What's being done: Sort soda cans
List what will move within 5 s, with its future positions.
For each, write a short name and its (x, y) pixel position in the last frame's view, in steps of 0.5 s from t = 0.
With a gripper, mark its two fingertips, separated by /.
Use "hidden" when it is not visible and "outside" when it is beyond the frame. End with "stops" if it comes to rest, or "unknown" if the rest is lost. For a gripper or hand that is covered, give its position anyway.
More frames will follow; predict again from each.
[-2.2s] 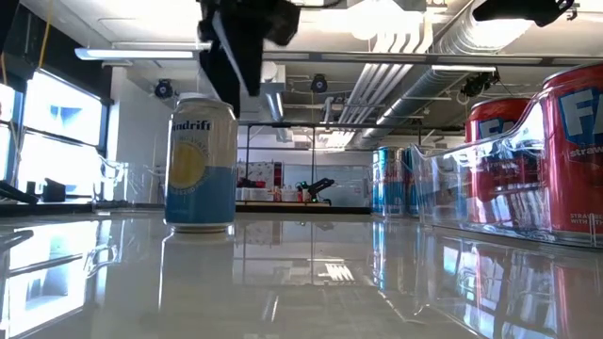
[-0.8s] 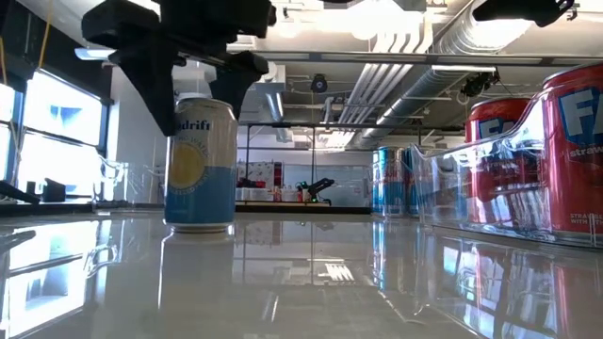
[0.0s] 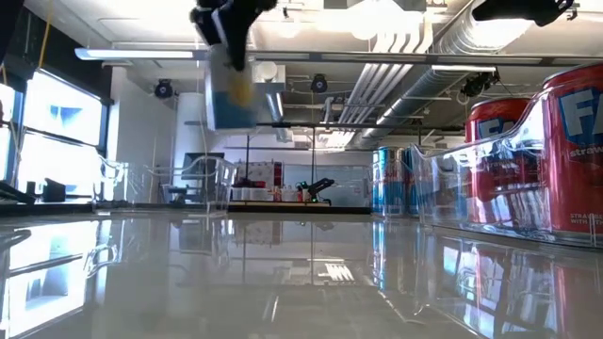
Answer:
white and blue Spindrift can: (232, 88) (214, 123) (210, 150) (213, 173) (215, 183) stops
robot's left gripper: (227, 74)/(240, 73) (193, 105)/(213, 110) (195, 151)/(216, 153) (200, 165)/(224, 166) (204, 162)/(229, 162) (208, 122)/(229, 126) (230, 49)/(225, 36) (176, 55)/(67, 7) outside outside outside

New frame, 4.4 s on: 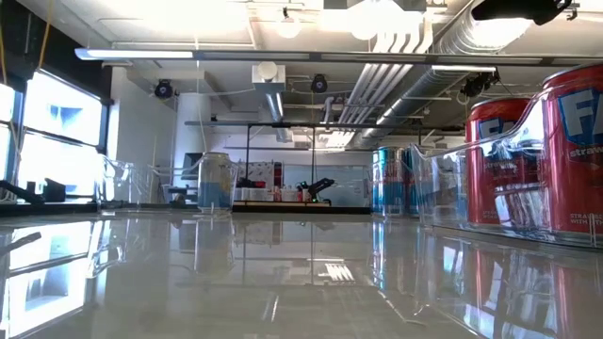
white and blue Spindrift can: hidden hidden hidden hidden hidden hidden (220, 60) (215, 87) (210, 112) (202, 124) (198, 124)
robot's left gripper: outside outside outside outside outside outside (201, 52)/(203, 37) (218, 78)/(226, 74) (200, 102)/(205, 103) (196, 112)/(195, 112) (194, 112)/(191, 111)
robot's right gripper: outside/(474, 14) outside/(474, 13) outside/(475, 9) outside/(475, 8) outside/(475, 8) outside/(475, 8) outside/(475, 8) outside/(475, 8) outside/(463, 20) stops

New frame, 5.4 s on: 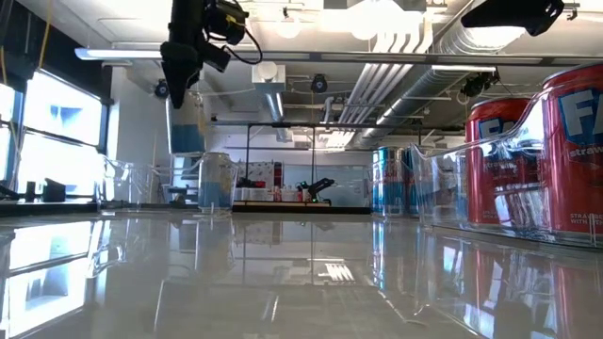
white and blue Spindrift can: (186, 123) (193, 143) (211, 163) (220, 176) (220, 180) stops
robot's left gripper: (181, 111)/(178, 109) (190, 129)/(187, 128) (211, 148)/(208, 148) (216, 165)/(214, 165) (214, 159)/(213, 159) (216, 136)/(218, 135) (221, 135)/(225, 134) (230, 136)/(239, 132) (243, 116)/(252, 117) (294, 87)/(307, 82) (318, 63)/(344, 47)
robot's right gripper: outside/(463, 22) outside/(463, 22) outside/(463, 22) outside/(463, 22) outside/(463, 22) outside/(463, 22) outside/(463, 23) outside/(463, 23) outside/(466, 21) outside/(490, 1) (497, 63)/(517, 70)

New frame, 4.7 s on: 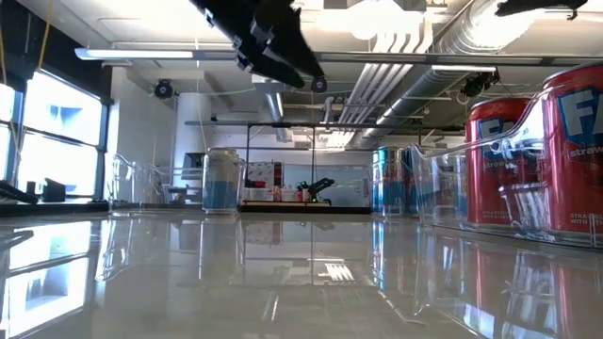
white and blue Spindrift can: (479, 172) (479, 172) (479, 172) (479, 172) (479, 172) (461, 167) (438, 160) (416, 153) (337, 158) (311, 170) (309, 172)
robot's left gripper: (305, 85)/(322, 77) (321, 61)/(348, 45) (319, 62)/(345, 47) (318, 65)/(343, 50) (317, 66)/(343, 51) (317, 66)/(343, 49) (314, 68)/(338, 52) (263, 61)/(281, 45) (192, 77)/(202, 61) (155, 86)/(166, 74) (156, 86)/(167, 73)
robot's right gripper: outside/(494, 14) (479, 86)/(500, 93) (462, 147)/(483, 148) (464, 159)/(484, 155) (455, 144)/(476, 144) (459, 158)/(479, 154) (460, 163)/(475, 160) (408, 129)/(421, 131) (323, 119)/(331, 125) (302, 144)/(304, 147) (294, 138)/(297, 144)

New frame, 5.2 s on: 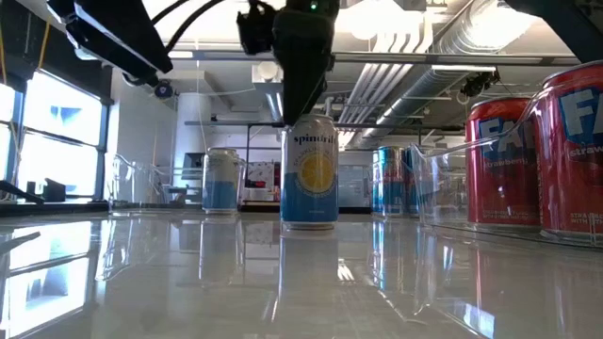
white and blue Spindrift can: (309, 172) (309, 172) (309, 172) (309, 172) (309, 172) (309, 172) (319, 171) (319, 171) (343, 170) (356, 167) (370, 163)
robot's left gripper: (158, 84)/(169, 72) (165, 73)/(177, 59) (152, 60)/(161, 41) (288, 71)/(290, 49) (292, 117)/(291, 107) (279, 161)/(272, 148) (285, 140)/(271, 105) (283, 150)/(283, 136) (329, 148)/(325, 143) (334, 174)/(328, 154) (330, 140)/(343, 127)
robot's right gripper: (292, 124)/(295, 132) (303, 92)/(301, 94) (435, 22)/(410, 43) outside outside outside/(500, 5) outside/(501, 10) stops

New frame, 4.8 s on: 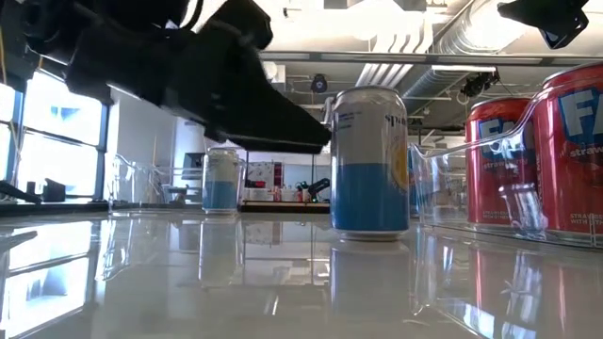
white and blue Spindrift can: (369, 163) (371, 163) (373, 163) (374, 163) (377, 163) (387, 163) (388, 156) (332, 106) (226, 79) (186, 123) (186, 166)
robot's left gripper: (323, 152)/(330, 143) (359, 108)/(370, 83) (368, 106)/(387, 81) (364, 101)/(386, 77) (365, 127)/(391, 115) (379, 123)/(413, 102) (381, 125)/(414, 103) (346, 51)/(369, 28) (218, 45)/(235, 46) (180, 108)/(201, 106) (187, 146)/(207, 148)
robot's right gripper: outside/(501, 10) outside/(501, 10) outside/(501, 10) outside/(501, 10) outside/(501, 10) outside/(504, 12) outside/(504, 12) outside/(504, 12) outside/(504, 19) outside/(502, 24) outside/(501, 24)

